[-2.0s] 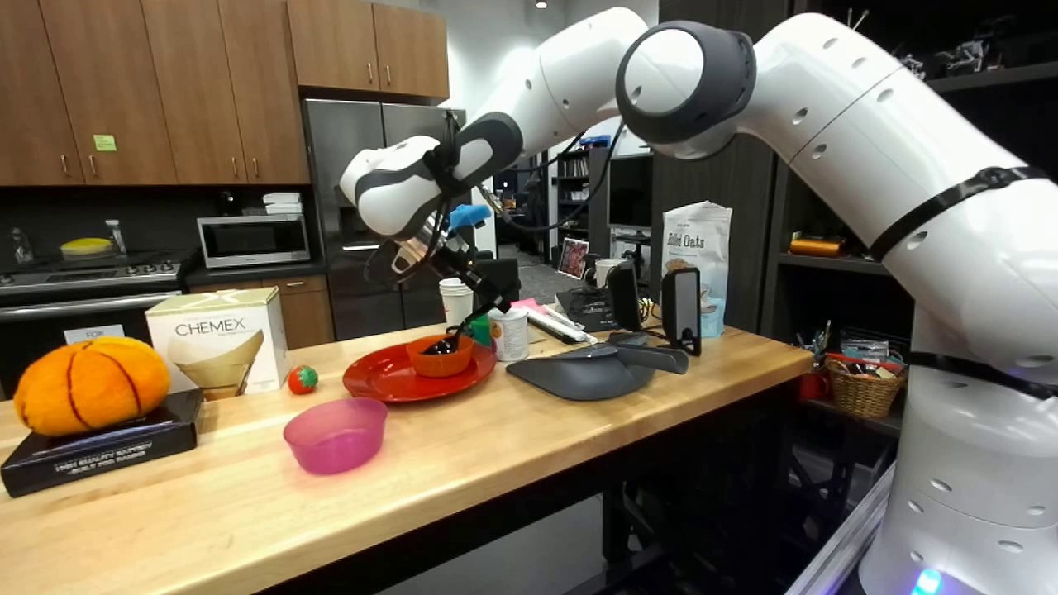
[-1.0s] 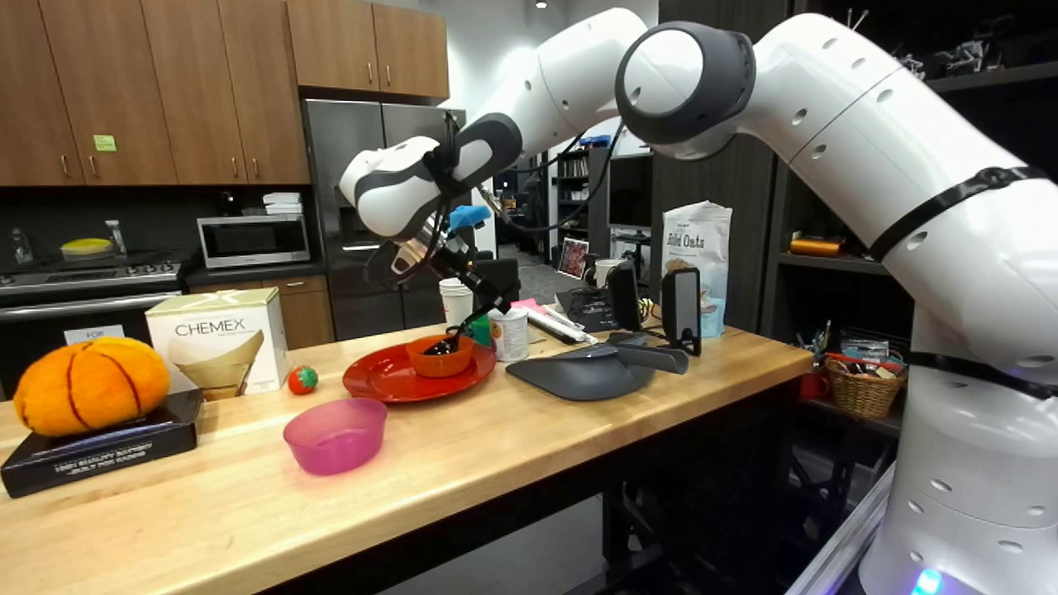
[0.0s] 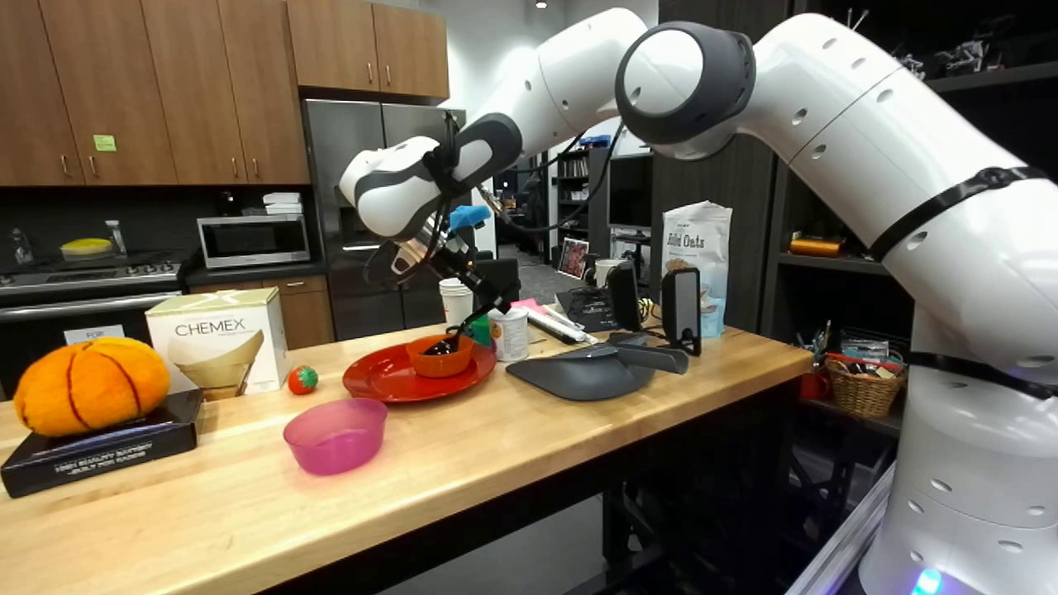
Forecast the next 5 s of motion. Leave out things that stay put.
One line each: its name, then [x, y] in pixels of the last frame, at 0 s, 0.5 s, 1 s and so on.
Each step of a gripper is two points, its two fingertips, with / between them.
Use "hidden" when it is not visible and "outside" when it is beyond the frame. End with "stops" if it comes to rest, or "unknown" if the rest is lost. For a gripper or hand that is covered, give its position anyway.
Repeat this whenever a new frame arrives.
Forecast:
black ladle: [465, 326] [460, 318] [456, 309] [455, 296] [460, 282] [462, 281] [463, 279] stops
gripper: [505, 307]/[509, 310] [505, 308]/[508, 310] [498, 299]/[501, 302] [497, 278]/[500, 282] [498, 264]/[501, 268] [500, 262]/[505, 266] [494, 251]/[500, 256] [495, 234]/[502, 239] [497, 234]/[504, 240] [508, 245]/[514, 252] [515, 261]/[517, 267]

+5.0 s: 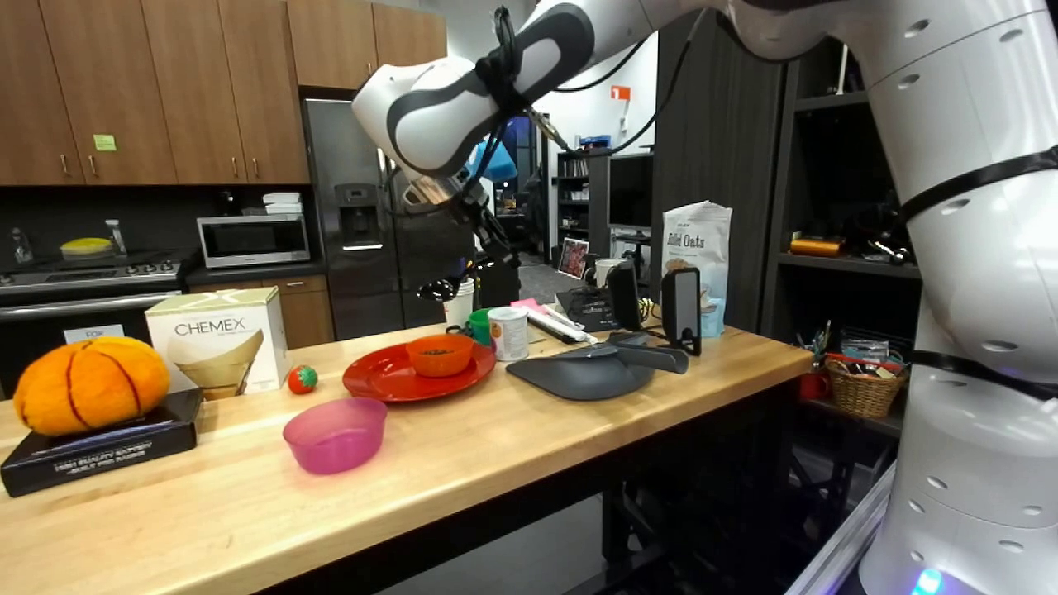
black ladle: [468, 274] [476, 259] [485, 243] [496, 248] [507, 257] [518, 265] [520, 281] [522, 296] [523, 308] stops
gripper: [515, 261]/[517, 267] [513, 246]/[512, 252] [529, 239]/[527, 245] [541, 238]/[538, 244] [552, 249]/[549, 255] [560, 266]/[557, 271] [563, 288]/[560, 293] [566, 298]/[563, 304] [565, 305]/[562, 311] [556, 302]/[553, 308] [554, 309]/[551, 315]

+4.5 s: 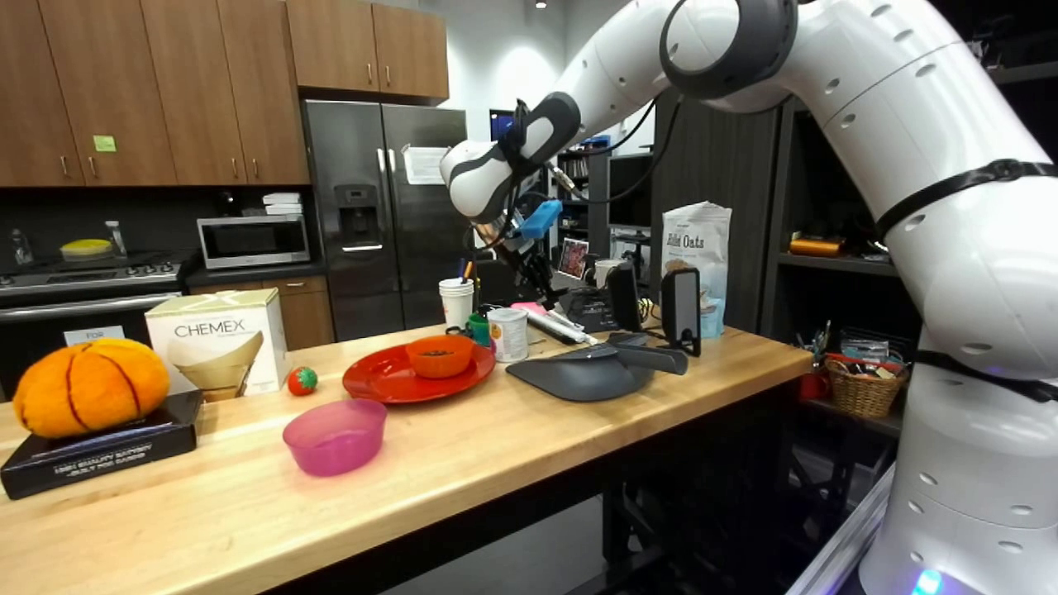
gripper: [555, 302]/[552, 308] [554, 310]/[551, 316] [554, 313]/[551, 319] [553, 312]/[550, 318] [553, 312]/[550, 318] [553, 312]/[550, 318] [553, 312]/[550, 318] [553, 310]/[548, 321] [551, 301]/[540, 323] [546, 296]/[535, 319] [538, 278]/[526, 301]

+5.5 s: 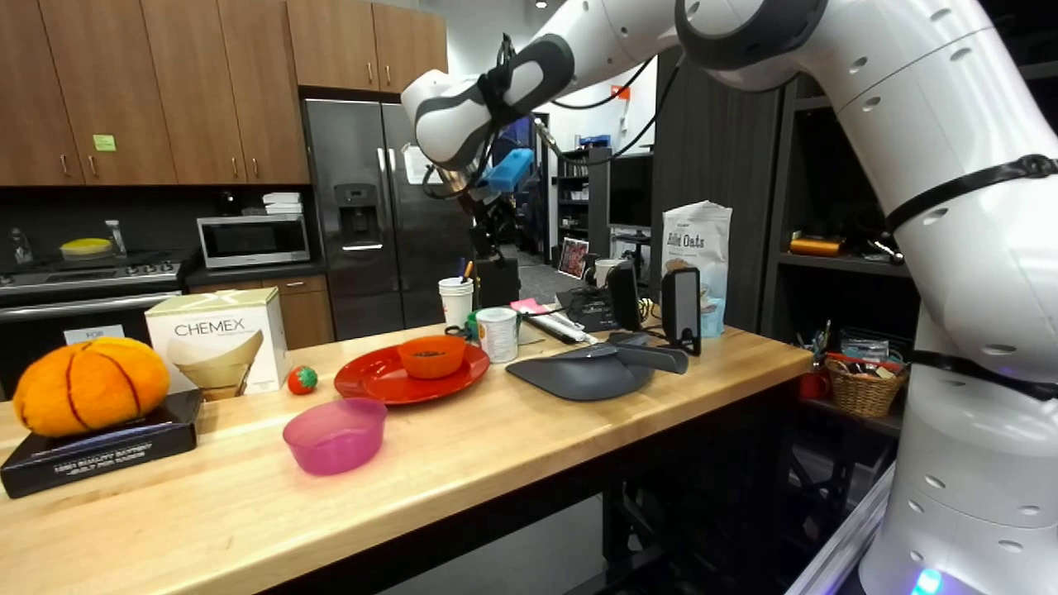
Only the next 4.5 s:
gripper: [519, 244]/[505, 268] [508, 211]/[493, 235] [506, 195]/[490, 221] [526, 195]/[510, 226] [570, 217]/[554, 252] [590, 254]/[568, 284] [592, 284]/[567, 307] stops

